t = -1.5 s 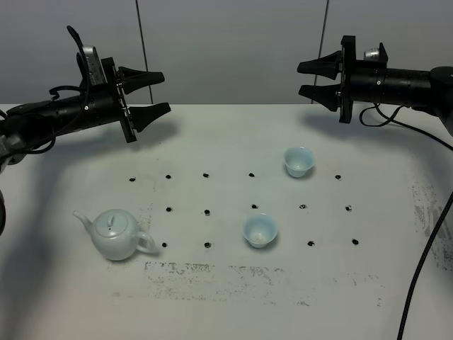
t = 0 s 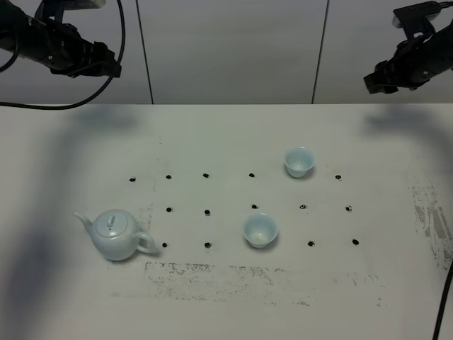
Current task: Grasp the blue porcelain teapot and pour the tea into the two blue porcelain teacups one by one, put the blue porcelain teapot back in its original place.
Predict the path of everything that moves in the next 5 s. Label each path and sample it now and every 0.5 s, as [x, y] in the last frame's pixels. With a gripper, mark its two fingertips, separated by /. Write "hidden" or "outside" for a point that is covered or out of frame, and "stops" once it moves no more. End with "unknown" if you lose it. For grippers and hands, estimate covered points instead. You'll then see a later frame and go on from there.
left gripper: [115, 62]/[120, 72] [86, 91]/[94, 98] [58, 119]/[69, 125] [128, 146]/[125, 170] [135, 172]/[119, 199] [137, 184]/[110, 212] [147, 195]/[117, 220] [156, 220]/[127, 240] [152, 247]/[121, 262] [135, 269]/[104, 276] [118, 281]/[91, 283]
right gripper: [365, 81]/[371, 91] [395, 104]/[400, 114] [425, 127]/[430, 137] outside outside outside outside outside outside outside outside

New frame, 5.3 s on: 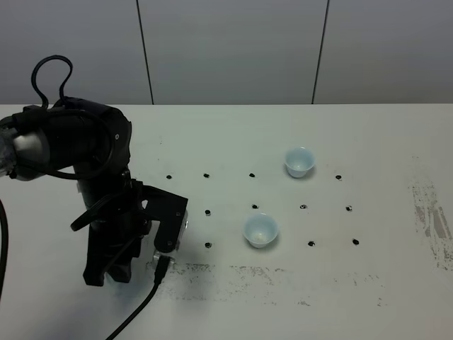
left gripper: [124, 279]/[96, 282] [169, 229]/[150, 254] [203, 205]/[210, 229] [200, 209]/[210, 233] [197, 209]/[208, 234] [196, 205]/[206, 229] [194, 200]/[203, 225] [184, 226]/[196, 249] [173, 257]/[188, 279] [156, 278]/[175, 298] [141, 276]/[161, 292]

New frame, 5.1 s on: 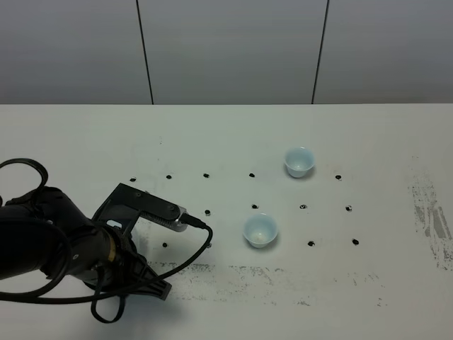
pale blue porcelain teapot: [115, 242] [113, 243] [110, 244] [110, 244] [110, 244] [110, 244] [111, 244] [114, 243] [116, 237] [122, 220] [157, 154]
left gripper: [139, 276]/[159, 291] [115, 277]/[132, 294] [95, 273]/[113, 295] [72, 258]/[87, 284] [77, 256]/[89, 281] [84, 256]/[97, 277] [89, 257]/[98, 270] [91, 257]/[98, 265] [94, 251]/[99, 258] [98, 234]/[104, 242] [132, 162]/[137, 170]

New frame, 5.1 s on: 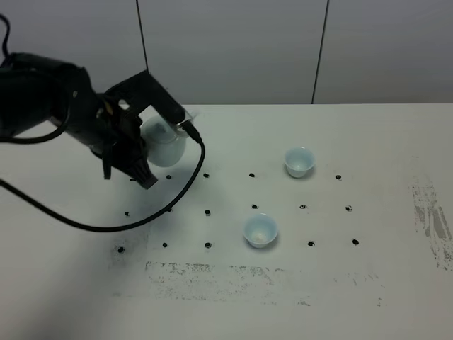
pale blue porcelain teapot: [164, 141] [229, 117] [249, 120] [257, 127] [261, 130] [264, 129] stops
left gripper: [139, 149]/[143, 156] [202, 119]/[203, 126] [222, 118]/[221, 124] [232, 121]/[230, 127] [237, 120]/[235, 126] [241, 115]/[238, 120] [244, 112]/[241, 117] [246, 110]/[243, 115] stops

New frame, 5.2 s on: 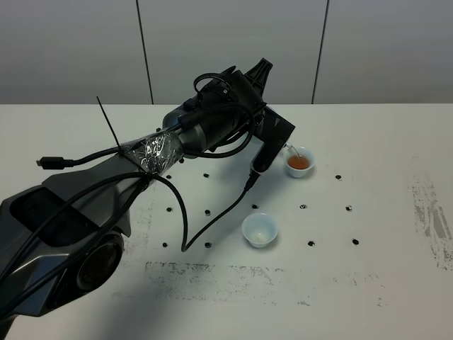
pale blue porcelain teapot: [265, 127] [265, 127] [265, 128] [254, 112] [240, 90] [242, 108] [250, 129] [256, 140] [242, 157] [225, 177] [216, 198]
left gripper: [247, 108]/[244, 114] [245, 111]/[242, 117] [243, 113]/[240, 119] [231, 106]/[231, 112] [217, 95]/[219, 101] [220, 118]/[224, 123] [229, 139]/[234, 144] [236, 149]/[241, 154] [220, 162]/[222, 167] [199, 177]/[199, 183] [189, 186]/[186, 193]

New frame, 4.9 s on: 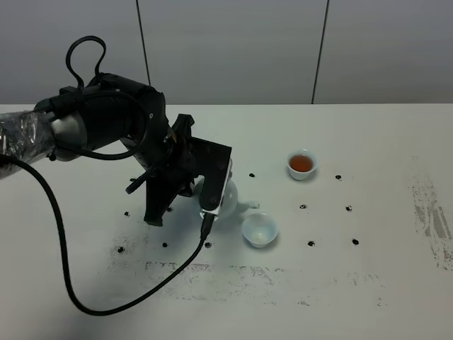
pale blue porcelain teapot: [217, 197] [214, 197] [215, 193] [221, 187] stops
left gripper: [190, 187]/[187, 193] [189, 183]/[185, 189] [193, 175]/[189, 181] [201, 167]/[197, 172] stops

